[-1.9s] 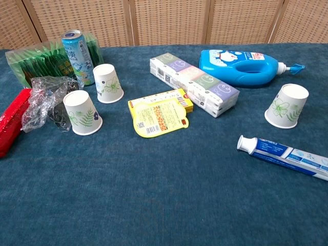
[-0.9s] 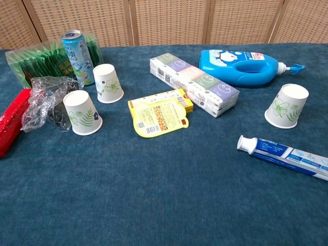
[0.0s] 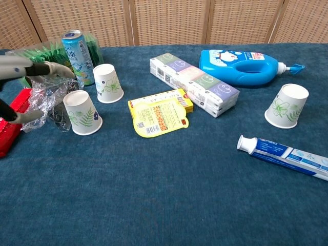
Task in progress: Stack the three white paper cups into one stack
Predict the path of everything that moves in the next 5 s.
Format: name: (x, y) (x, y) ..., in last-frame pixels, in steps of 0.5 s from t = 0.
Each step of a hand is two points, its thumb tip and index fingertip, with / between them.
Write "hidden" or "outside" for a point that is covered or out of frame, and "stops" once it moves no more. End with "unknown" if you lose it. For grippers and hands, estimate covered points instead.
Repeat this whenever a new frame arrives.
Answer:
white paper cup: (83, 113) (83, 113) (83, 116) (83, 118) (83, 118) (80, 105) (77, 63) (79, 50) (89, 54) (99, 58) (107, 79)
left robot hand: (43, 113)/(75, 77) (64, 117)/(90, 84) (77, 121)/(100, 94) (83, 122)/(102, 105) (84, 120)/(99, 112) (83, 106)/(96, 100) (77, 61)/(92, 55) (81, 47)/(94, 44) (92, 52)/(102, 47) (102, 56)/(112, 52) (101, 73)/(117, 52)

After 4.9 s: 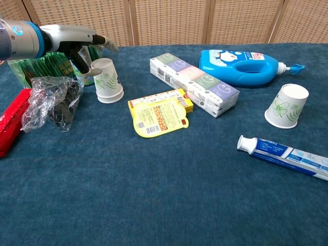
white paper cup: (107, 78) (107, 81) (108, 82) (108, 83) (103, 81) (116, 72) (146, 75) (166, 105) (171, 124) (172, 131) (172, 133)
white paper cup: (108, 84) (108, 84) (108, 84) (108, 85) (104, 84) (116, 74) (146, 77) (167, 107) (172, 126) (172, 133) (172, 135)
left robot hand: (102, 71)/(118, 51) (99, 82)/(116, 59) (98, 84)/(115, 62) (104, 82)/(118, 68) (106, 79)/(116, 74) (118, 68)/(128, 64) (148, 69)/(160, 66) (170, 100)/(183, 97) (177, 123)/(189, 121) (170, 118)/(198, 95) (121, 73)/(151, 40)

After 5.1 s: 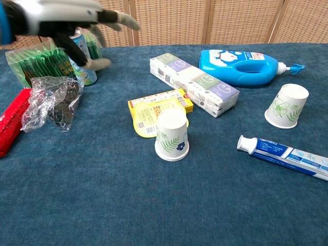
white paper cup: (286, 107) (286, 107) (286, 107) (286, 107) (289, 108) (291, 108) (288, 104) (264, 97) (226, 96) (195, 94) (183, 99)
left robot hand: (110, 63)/(139, 28) (30, 29)/(29, 14) outside outside outside outside (1, 39)/(12, 4) (8, 39)/(19, 4) (9, 36)/(20, 2) (8, 37)/(19, 2) (6, 39)/(17, 4)
right robot hand: outside outside (309, 113)/(280, 65) (296, 115)/(270, 78) (293, 115)/(275, 95) (294, 114)/(280, 100) (291, 110)/(275, 95) (270, 103)/(250, 88) (231, 102)/(211, 84) (199, 100)/(182, 83) (185, 107)/(170, 89)

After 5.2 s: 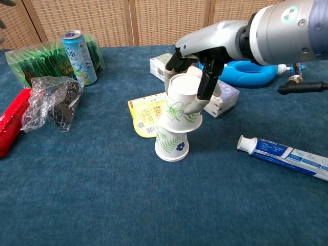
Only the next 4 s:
white paper cup: (182, 104) (176, 104) (175, 113) (172, 130) stops
left robot hand: (4, 39)/(15, 5) (1, 39)/(13, 3) (0, 39)/(12, 4) (0, 37)/(8, 2) (0, 36)/(7, 1) outside outside outside outside
right robot hand: (184, 112)/(168, 94) (178, 111)/(162, 92) (183, 116)/(164, 96) (190, 115)/(166, 86) (221, 93)/(196, 60) (277, 45)/(255, 20) (314, 5)/(295, 0) outside outside

